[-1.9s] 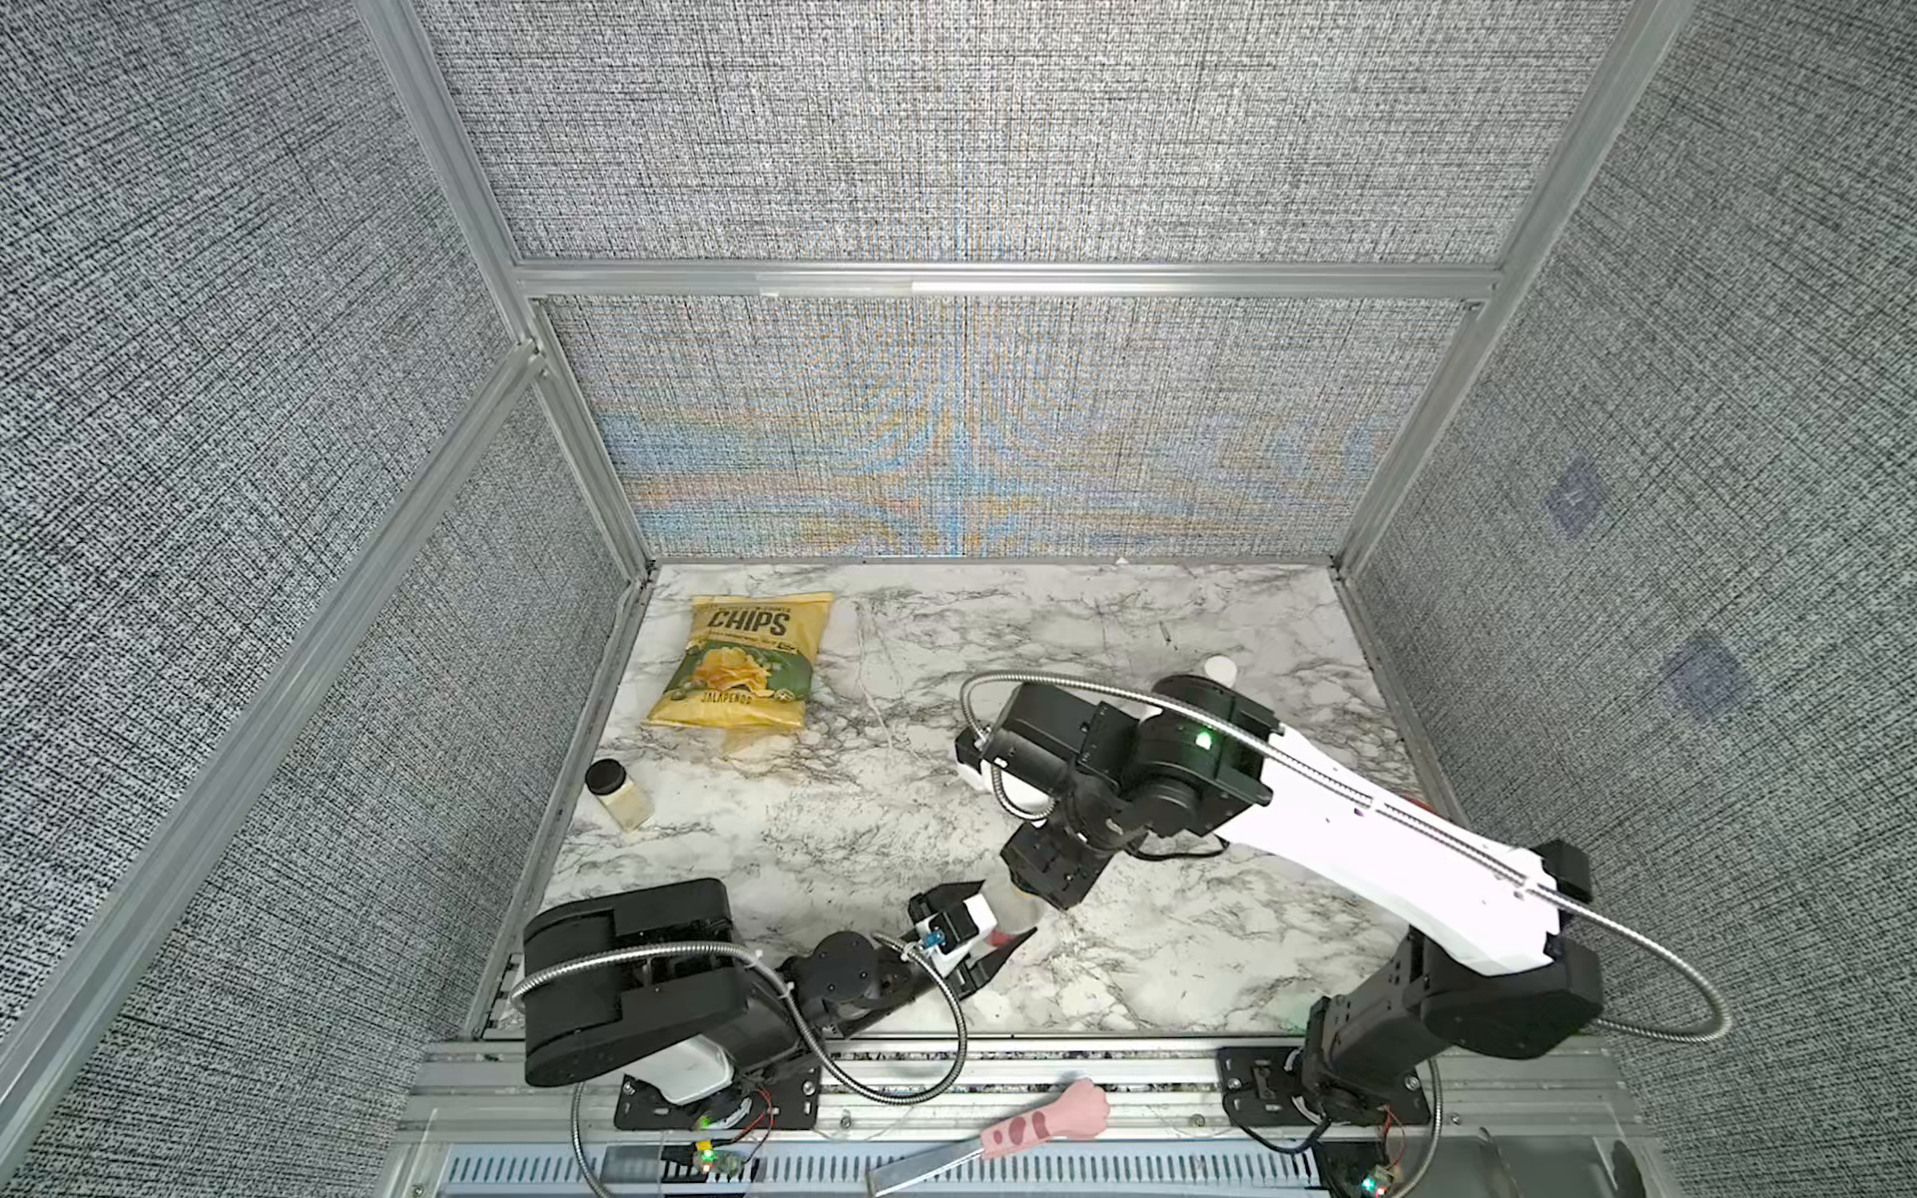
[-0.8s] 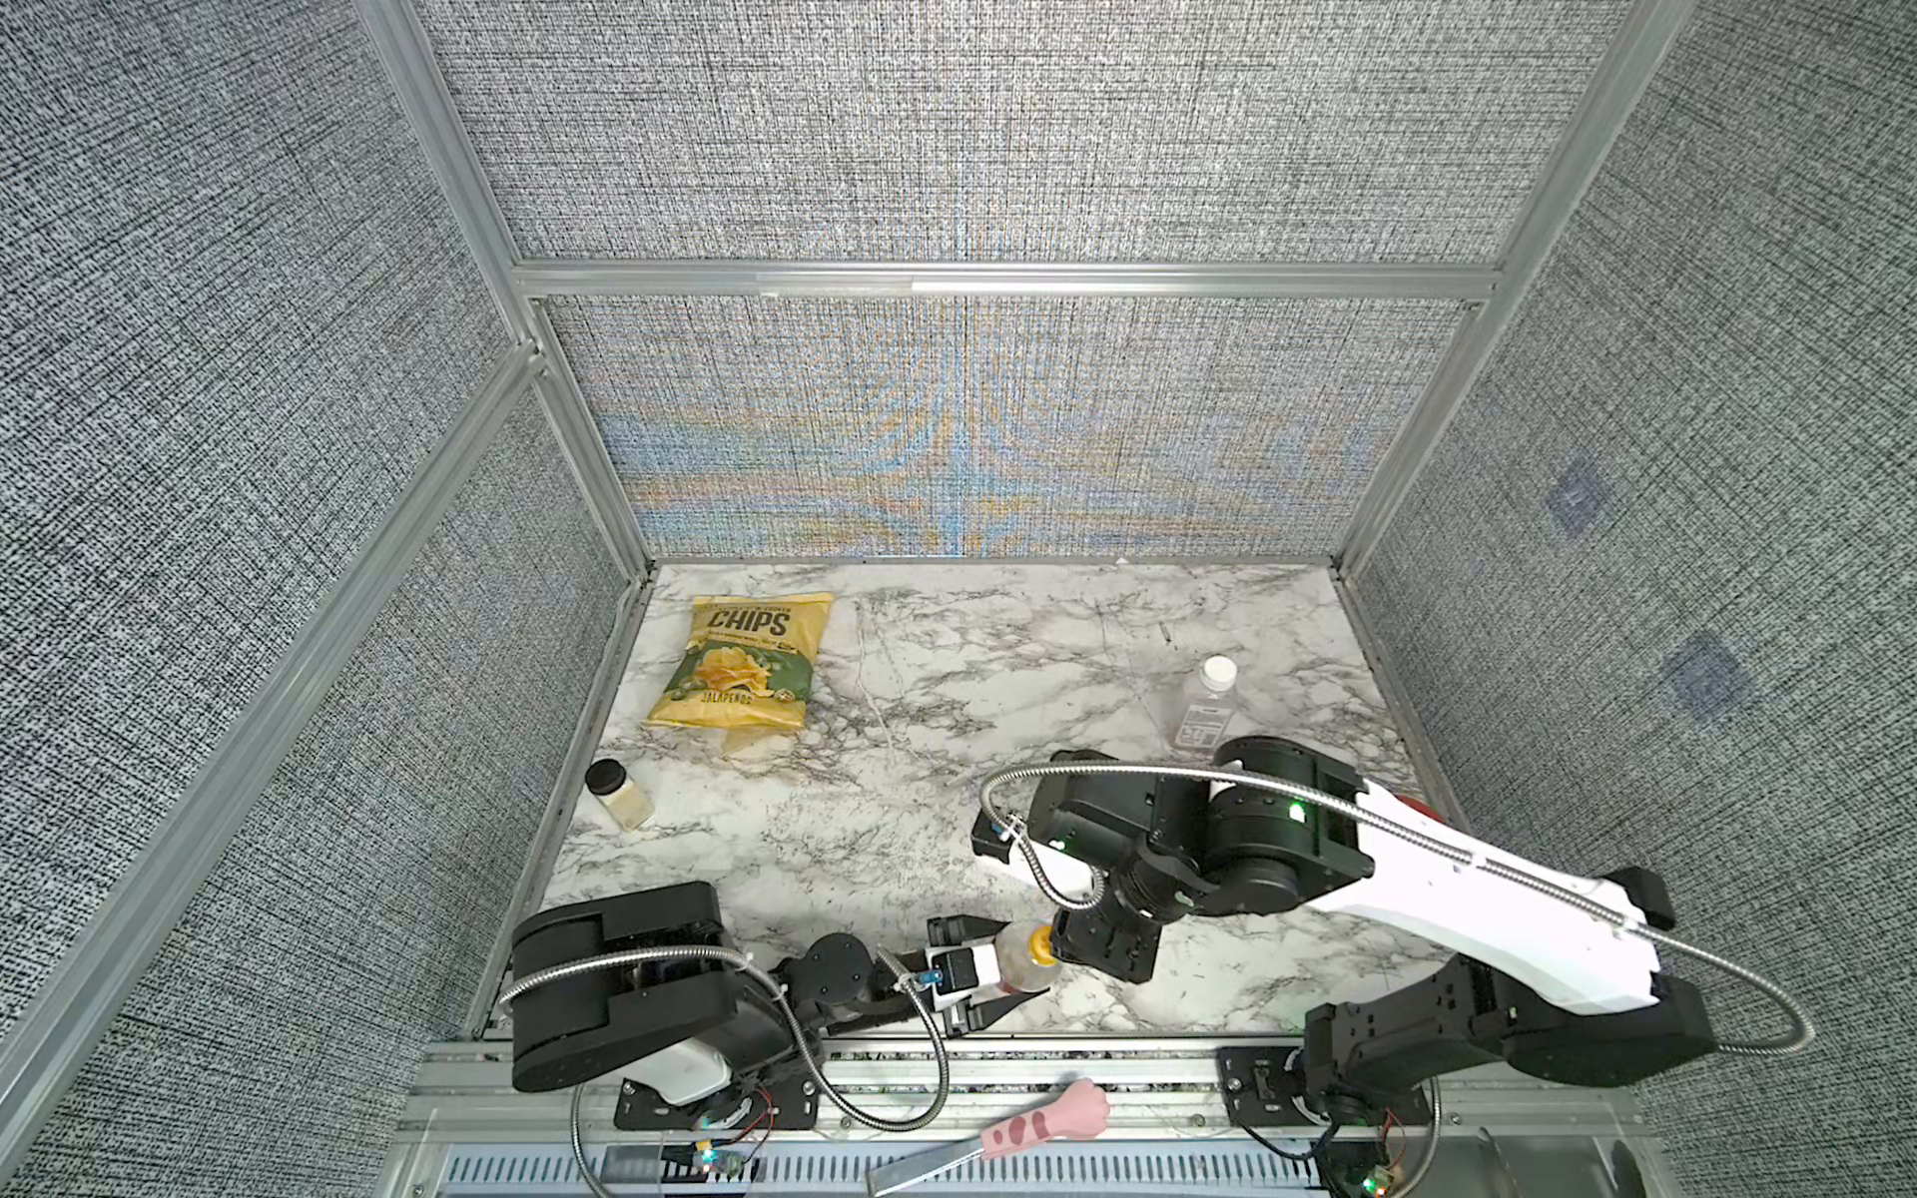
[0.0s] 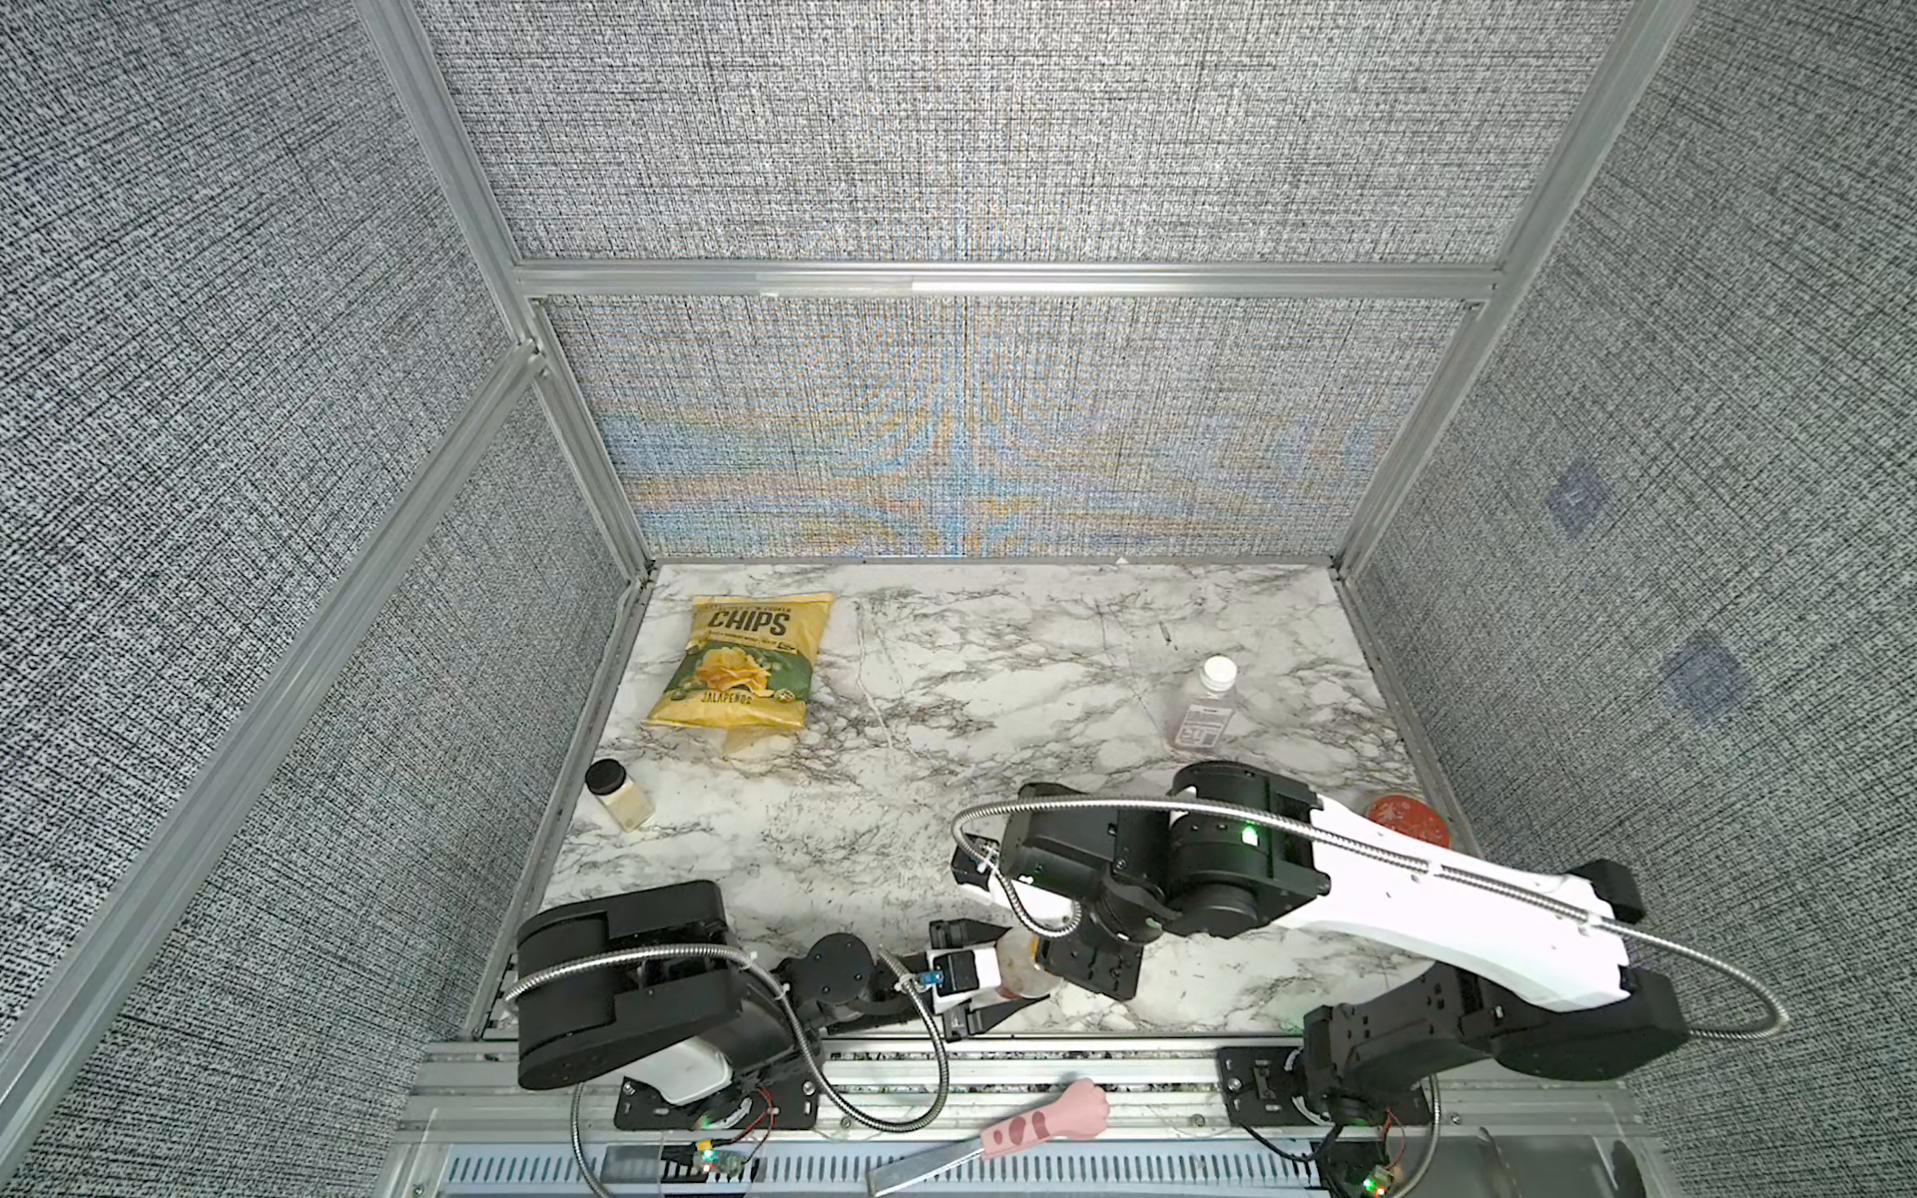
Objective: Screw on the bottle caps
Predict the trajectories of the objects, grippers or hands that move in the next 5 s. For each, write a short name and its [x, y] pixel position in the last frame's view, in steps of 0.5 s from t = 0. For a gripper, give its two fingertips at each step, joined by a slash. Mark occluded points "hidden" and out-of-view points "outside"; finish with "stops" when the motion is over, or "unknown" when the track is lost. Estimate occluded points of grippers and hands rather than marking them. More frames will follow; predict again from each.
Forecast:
clear bottle with red label and yellow cap: [1015, 961] [1015, 961] [1015, 961] [1013, 954] [1006, 937] [1003, 913] [997, 896] [1006, 901] [1011, 944] [1012, 965] [1012, 967]
robot's left gripper: [1035, 937]/[1046, 995] [1035, 936]/[1046, 993] [1034, 934]/[1046, 990] [1027, 921]/[1042, 975] [1016, 904]/[1035, 954] [1014, 874]/[1040, 919] [1015, 845]/[1047, 882] [1018, 857]/[1050, 898] [1021, 911]/[1042, 966] [1028, 933]/[1044, 988] [1028, 935]/[1044, 990]
robot's right gripper: [1050, 967]/[1062, 919] [1049, 966]/[1063, 912] [1047, 959]/[1058, 919] [1045, 942]/[1055, 911] [1032, 911]/[1046, 884] [1026, 878]/[1045, 855] [1032, 857]/[1054, 836] [1012, 854]/[1057, 812] [1042, 932]/[1075, 873] [1042, 968]/[1066, 909] [1036, 970]/[1054, 922]

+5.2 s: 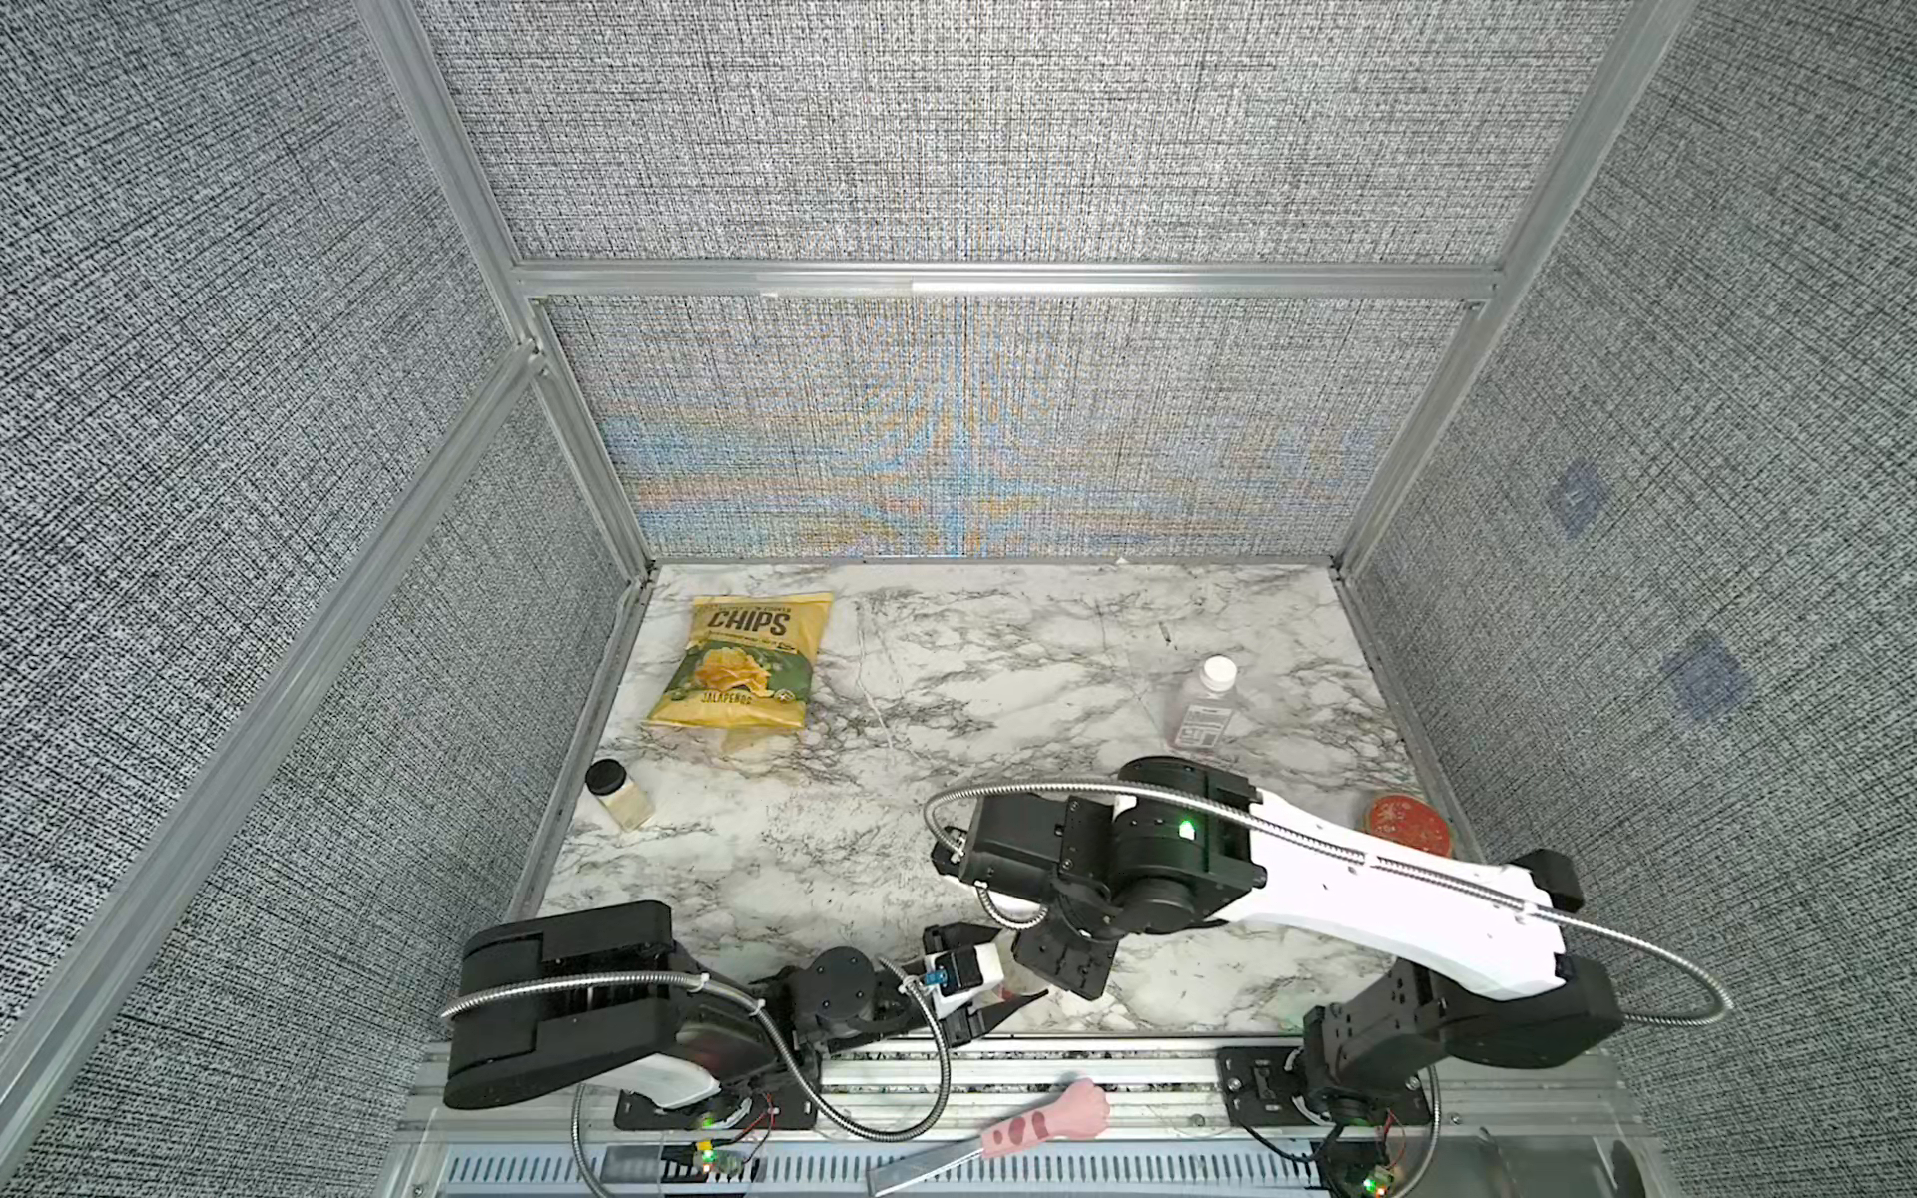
clear bottle with red label and yellow cap: [1012, 967] [1012, 966] [1012, 955] [1012, 940] [1010, 923] [1009, 917] [1011, 919] [1012, 922] [1020, 915] [1031, 911] [1035, 908]
robot's left gripper: [1028, 934]/[1044, 989] [1027, 931]/[1043, 985] [1020, 921]/[1039, 973] [1021, 907]/[1042, 955] [1017, 885]/[1043, 929] [1018, 879]/[1046, 924] [1018, 888]/[1044, 934] [1016, 895]/[1041, 940] [1026, 891]/[1052, 934] stops
robot's right gripper: [1038, 962]/[1053, 922] [1038, 953]/[1050, 923] [1034, 932]/[1047, 905] [1047, 898]/[1062, 874] [1046, 891]/[1062, 868] [1041, 885]/[1061, 860] [1057, 859]/[1079, 835] [1053, 882]/[1074, 858] [1048, 887]/[1068, 863] [1060, 870]/[1081, 847] [1066, 889]/[1105, 851]

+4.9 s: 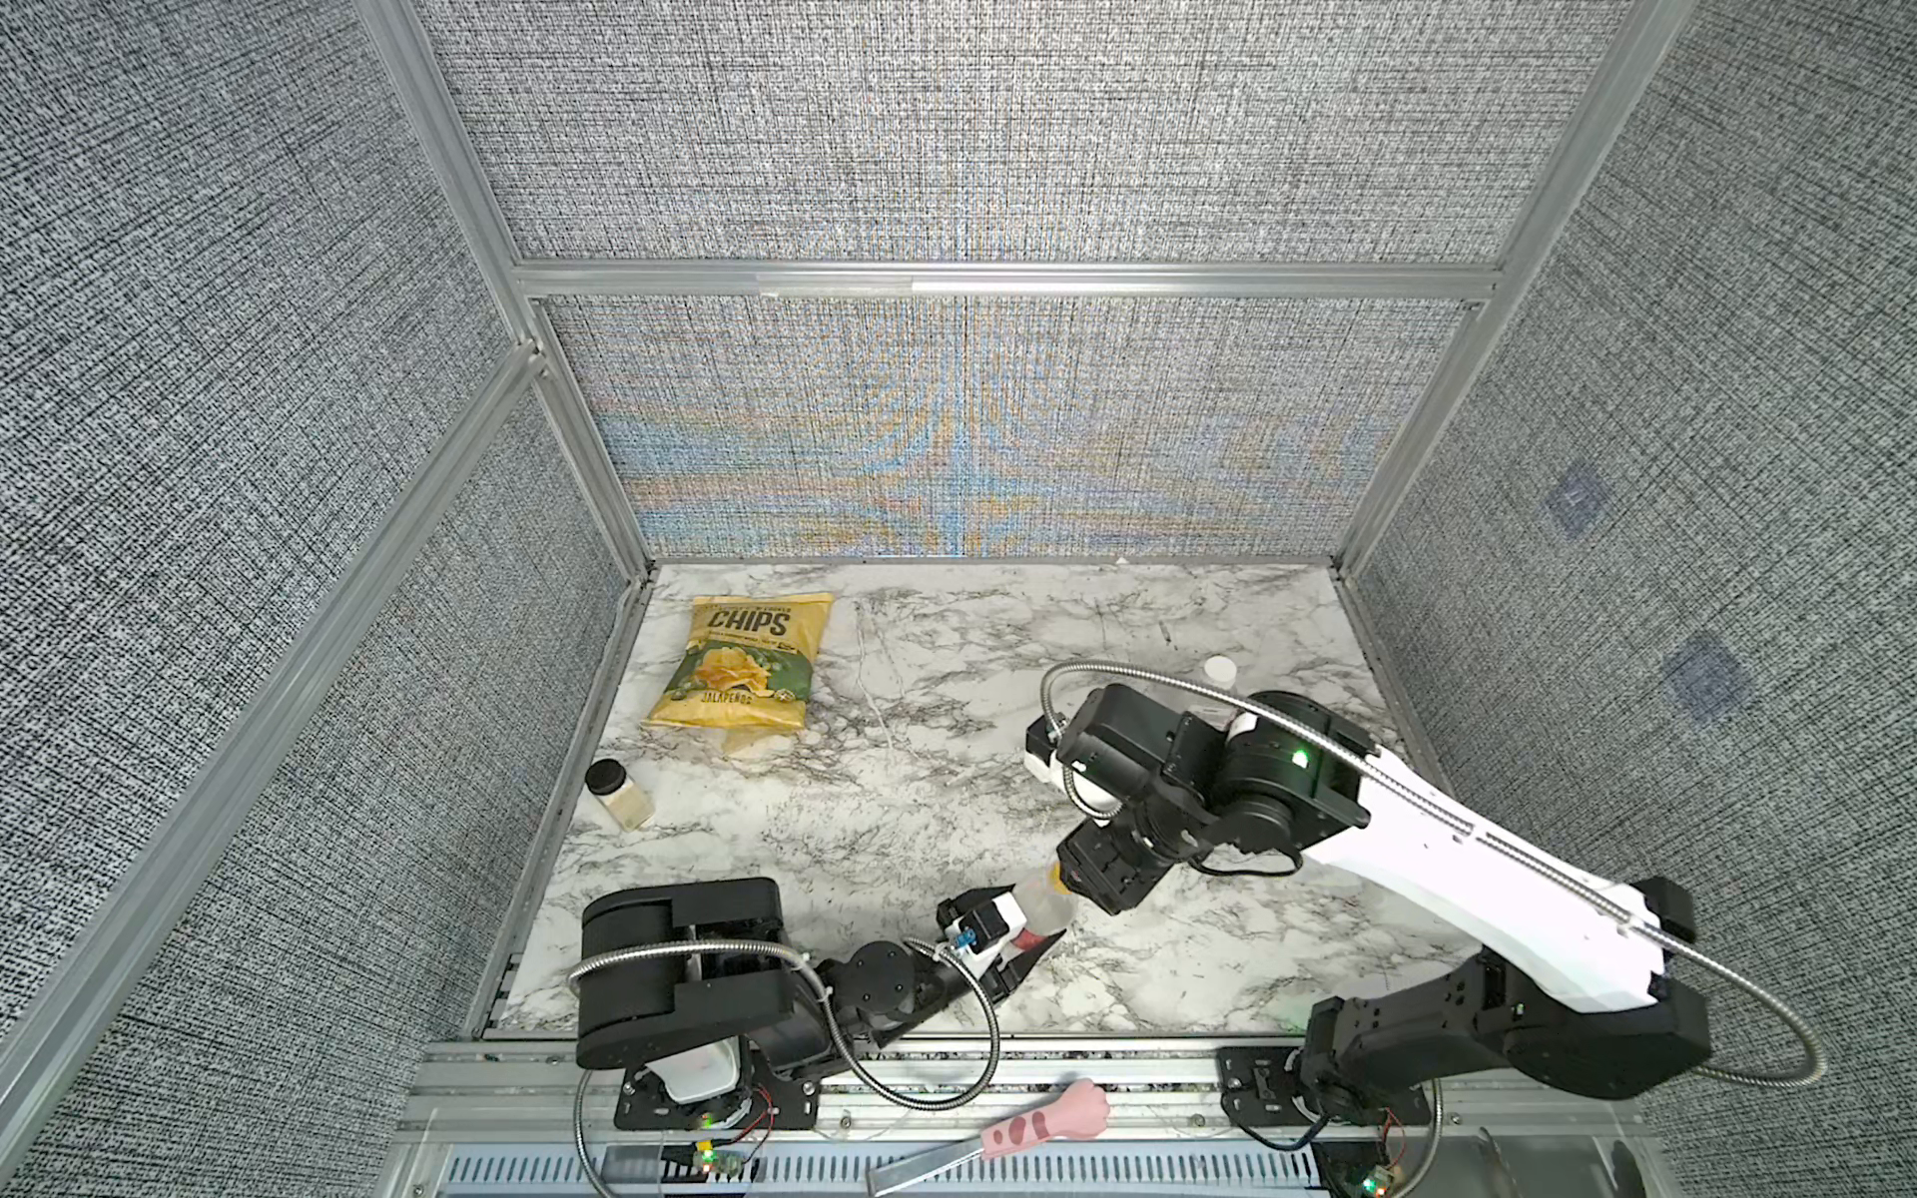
clear bottle with red label and yellow cap: [1033, 907] [1039, 910] [1039, 910] [1039, 910] [1039, 910] [1041, 905] [1042, 894] [1042, 873] [1033, 893] [1016, 944] [1012, 965]
robot's left gripper: [1035, 887]/[1062, 932] [1035, 888]/[1062, 932] [1035, 888]/[1062, 933] [1034, 887]/[1061, 931] [1034, 887]/[1061, 931] [1034, 886]/[1061, 930] [1039, 865]/[1071, 905] [1042, 837]/[1079, 870] [1032, 859]/[1067, 898] [1022, 910]/[1045, 962] [1031, 928]/[1050, 985]
robot's right gripper: [1067, 881]/[1106, 842] [1057, 900]/[1087, 868] [1061, 895]/[1084, 872] [1061, 888]/[1080, 868] [1057, 886]/[1082, 861] [1062, 887]/[1081, 868] [1060, 866]/[1081, 849] [1067, 839]/[1091, 826] [1063, 853]/[1113, 819] [1064, 951]/[1095, 884] [1045, 974]/[1062, 908]

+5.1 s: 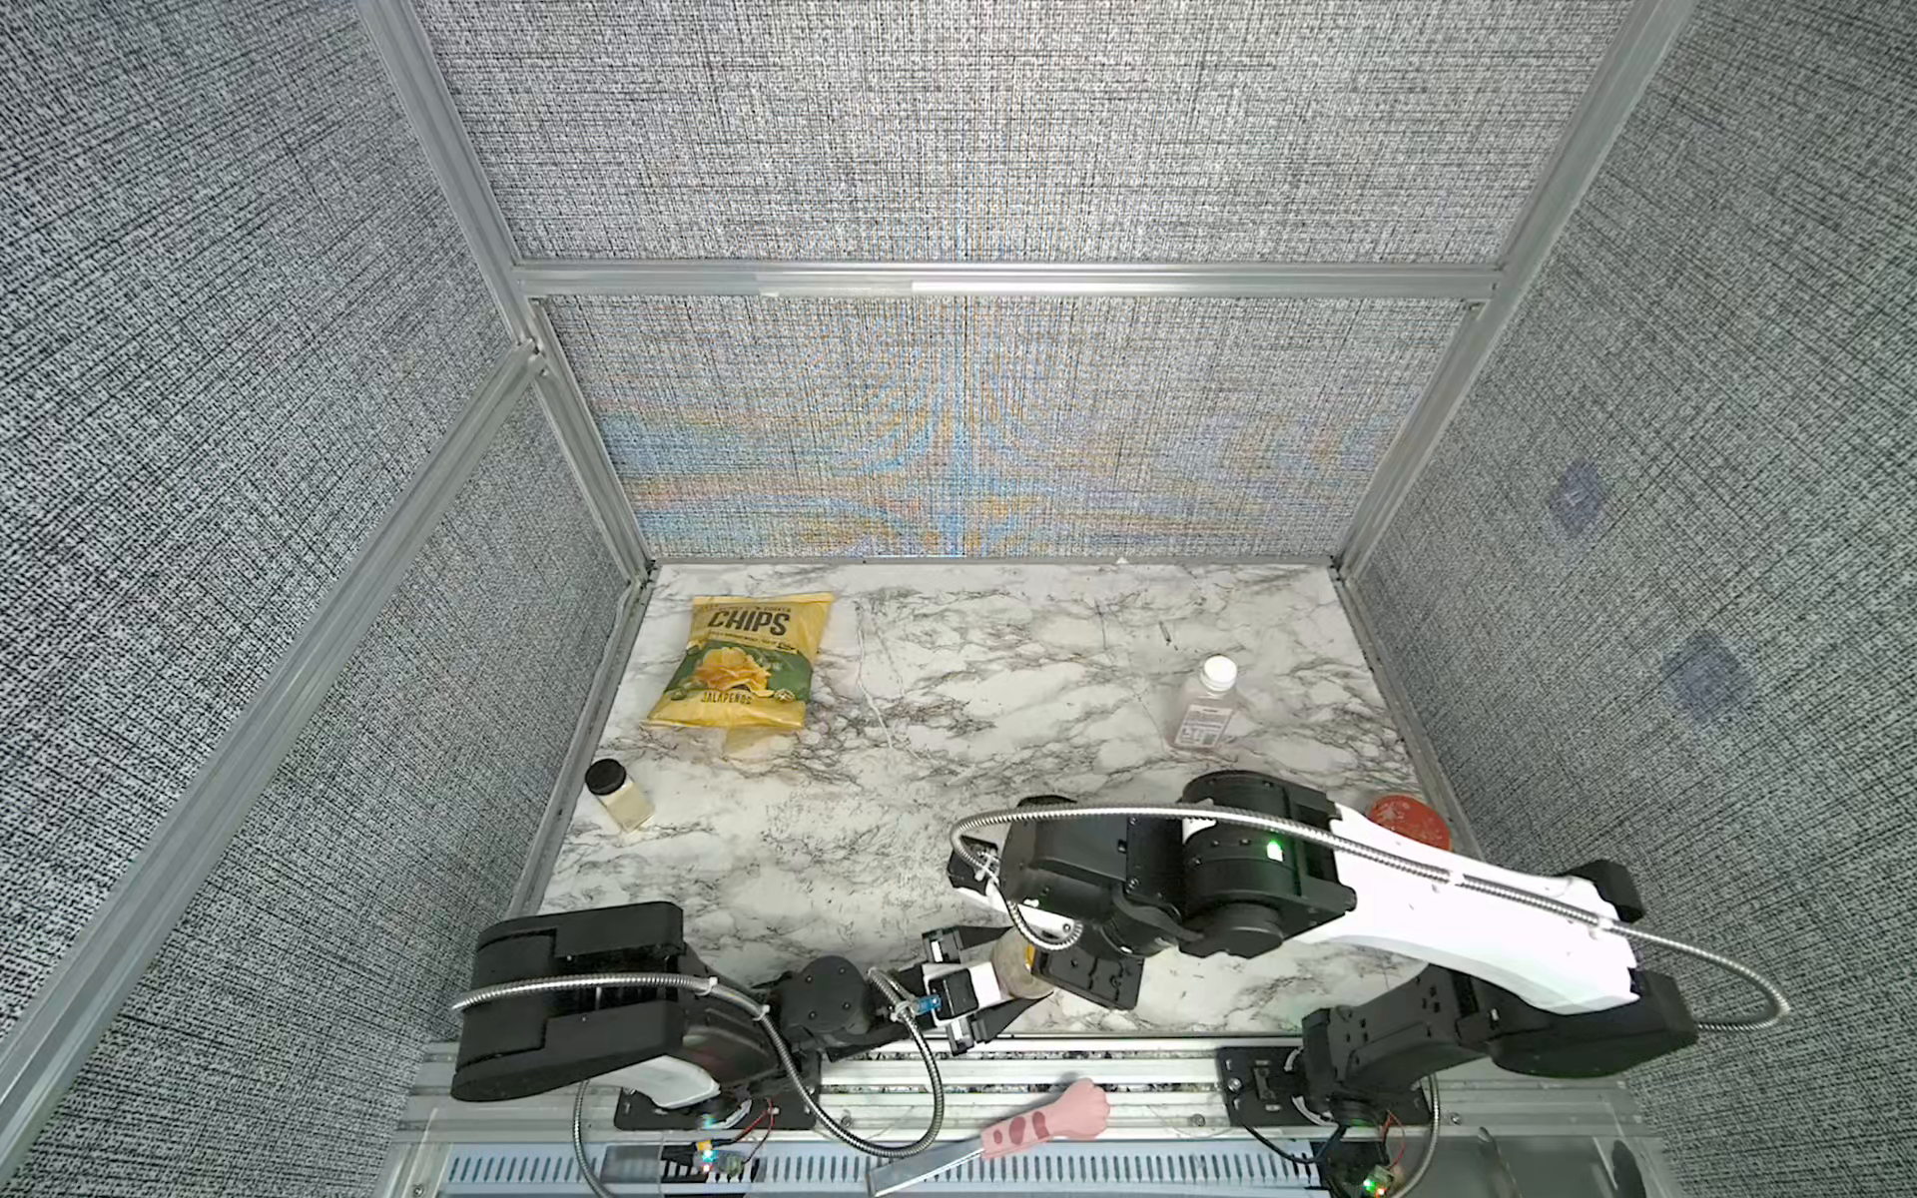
clear bottle with red label and yellow cap: [1012, 967] [1012, 970] [1012, 970] [1012, 970] [1012, 966] [1009, 949] [1013, 932] [1023, 912] [1030, 896] [1026, 919] [1015, 949]
robot's left gripper: [1032, 930]/[1050, 987] [1033, 933]/[1049, 991] [1033, 935]/[1049, 993] [1032, 934]/[1048, 992] [1030, 932]/[1047, 989] [1019, 909]/[1040, 960] [1021, 902]/[1045, 949] [1032, 882]/[1061, 925] [1028, 869]/[1061, 911] [1023, 886]/[1055, 932] [1019, 913]/[1043, 971]
robot's right gripper: [1044, 971]/[1060, 908] [1048, 981]/[1058, 931] [1043, 978]/[1054, 928] [1043, 974]/[1052, 936] [1045, 965]/[1053, 932] [1048, 930]/[1060, 901] [1054, 910]/[1070, 885] [1070, 894]/[1090, 873] [1067, 871]/[1090, 857] [1048, 868]/[1098, 836] [1058, 964]/[1089, 903]

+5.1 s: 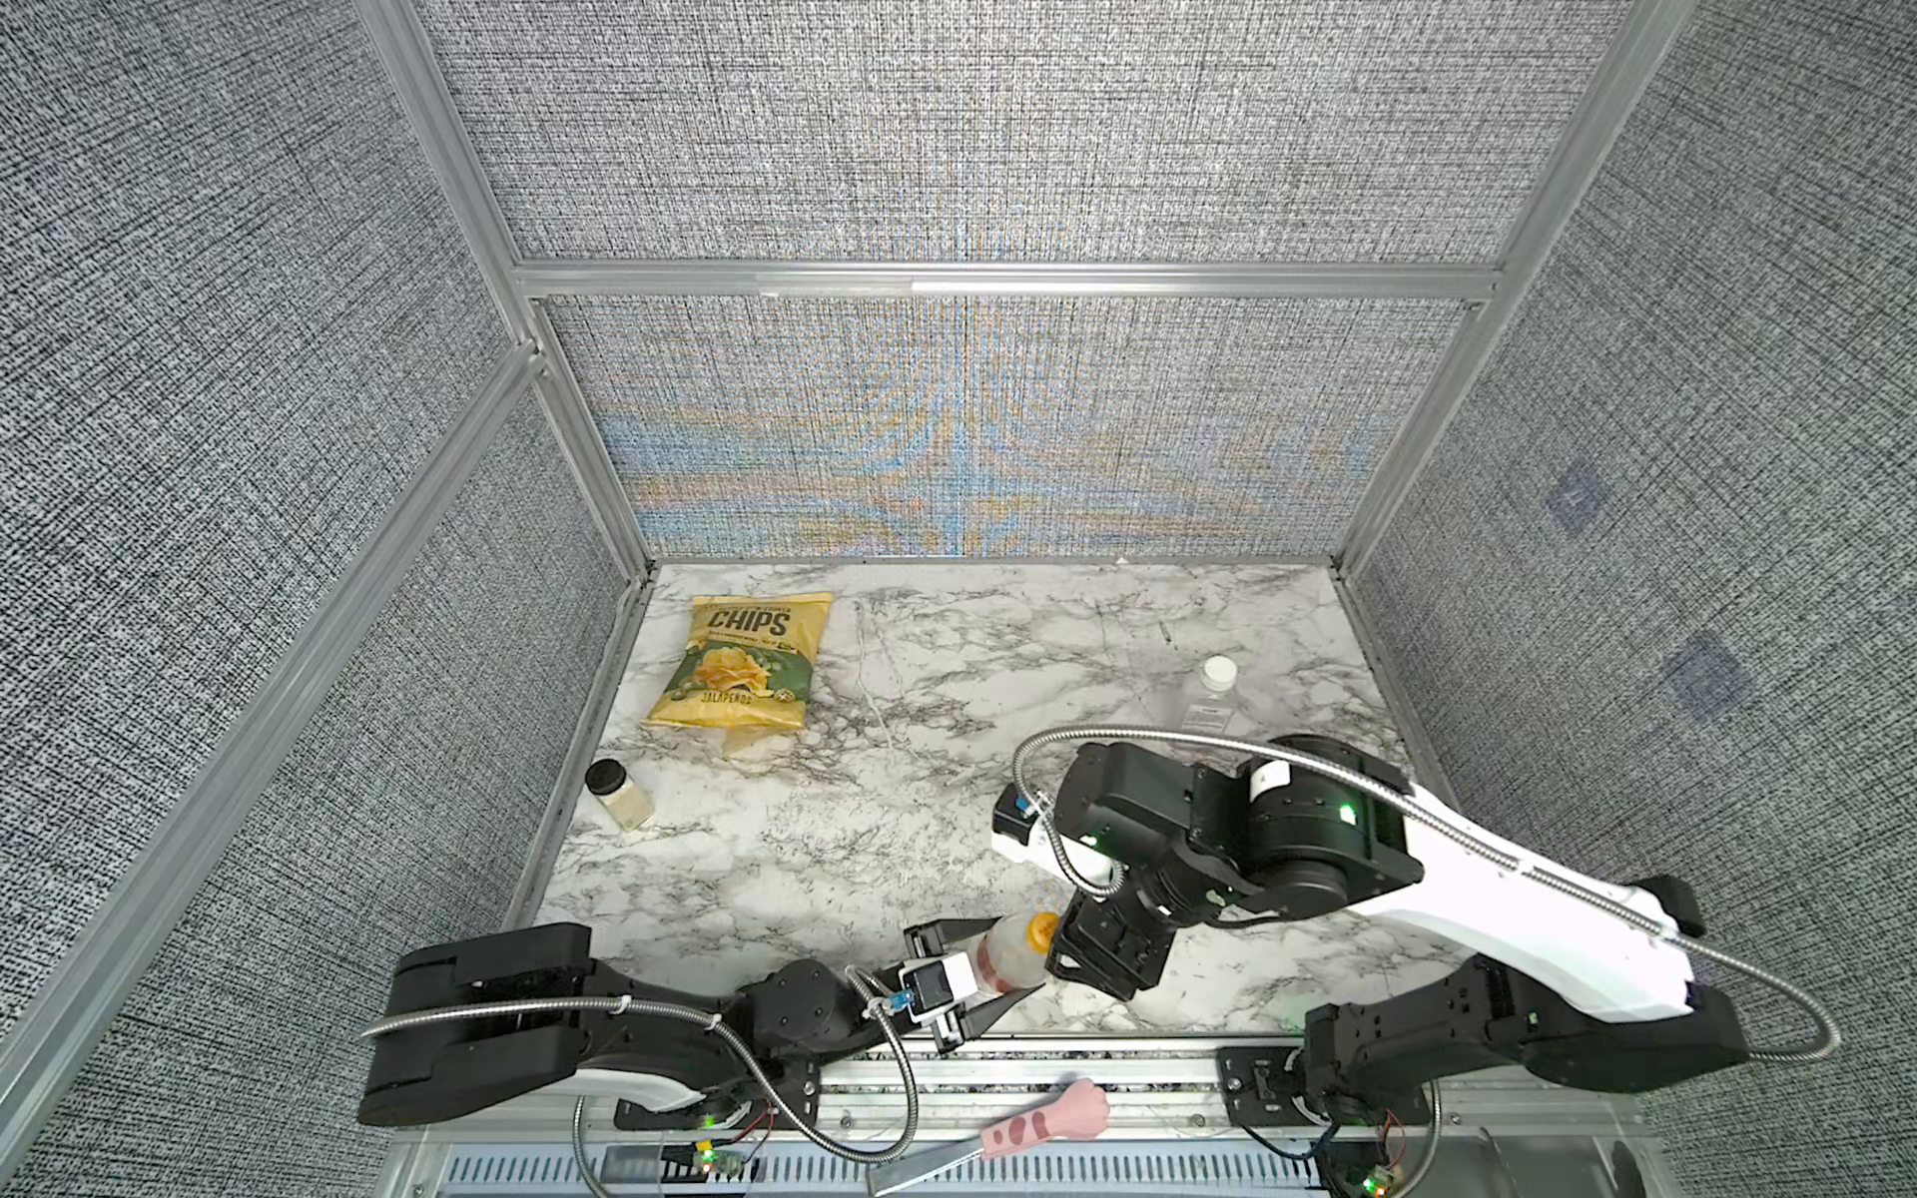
clear bottle with red label and yellow cap: [1012, 955] [1015, 967] [1018, 964] [1016, 951] [1026, 923] [1060, 901] [1039, 913] [1021, 949] stops
robot's left gripper: [1021, 919]/[1042, 979] [1024, 935]/[1040, 994] [1024, 935]/[1040, 994] [1017, 922]/[1035, 975] [1021, 889]/[1047, 934] [1043, 876]/[1072, 919] [1025, 886]/[1056, 935] [1022, 916]/[1047, 972] stops
robot's right gripper: [1053, 968]/[1082, 906] [1052, 975]/[1071, 925] [1055, 966]/[1069, 931] [1051, 945]/[1065, 917] [1057, 894]/[1079, 876] [1075, 842]/[1077, 841] [1083, 828]/[1135, 793] [1075, 953]/[1107, 890] [1074, 953]/[1095, 903] [1073, 950]/[1085, 920] [1072, 953]/[1085, 921]

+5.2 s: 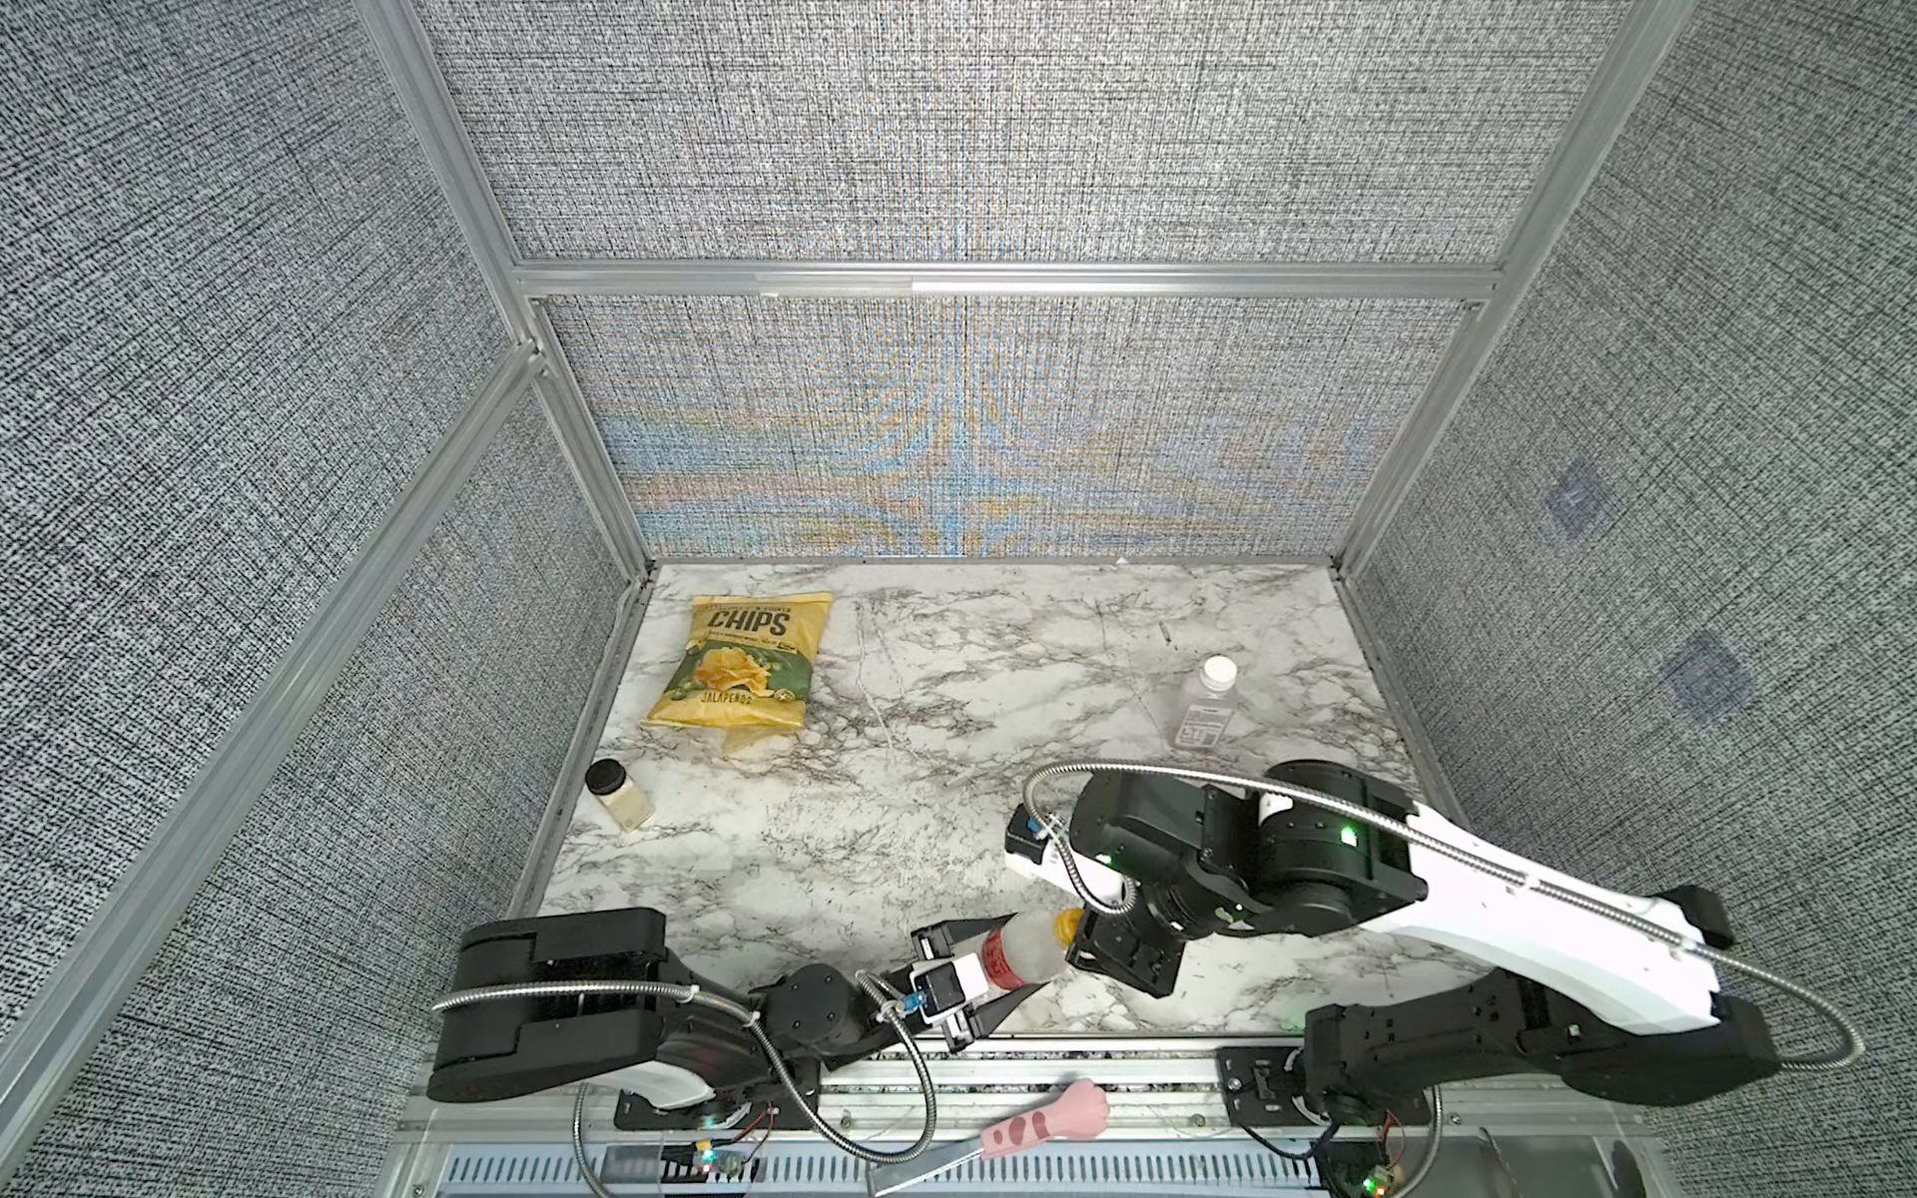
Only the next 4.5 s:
clear bottle with red label and yellow cap: [1021, 952] [1021, 952] [1021, 952] [1021, 949] [1021, 944] [1019, 930] [1018, 921] [1021, 913] [1036, 882] [1045, 863]
robot's left gripper: [1024, 917]/[1047, 975] [1024, 916]/[1048, 974] [1027, 920]/[1049, 977] [1025, 917]/[1048, 974] [1024, 906]/[1048, 957] [1025, 893]/[1052, 940] [1025, 890]/[1053, 938] [1022, 886]/[1056, 941] [1009, 865]/[1065, 951] [977, 856]/[1038, 940]
robot's right gripper: [1072, 962]/[1087, 921] [1071, 958]/[1084, 922] [1067, 960]/[1082, 918] [1067, 949]/[1078, 919] [1070, 941]/[1083, 912] [1065, 927]/[1083, 902] [1064, 920]/[1083, 896] [1062, 915]/[1081, 892] [1068, 892]/[1087, 870] [1082, 818]/[1103, 802]

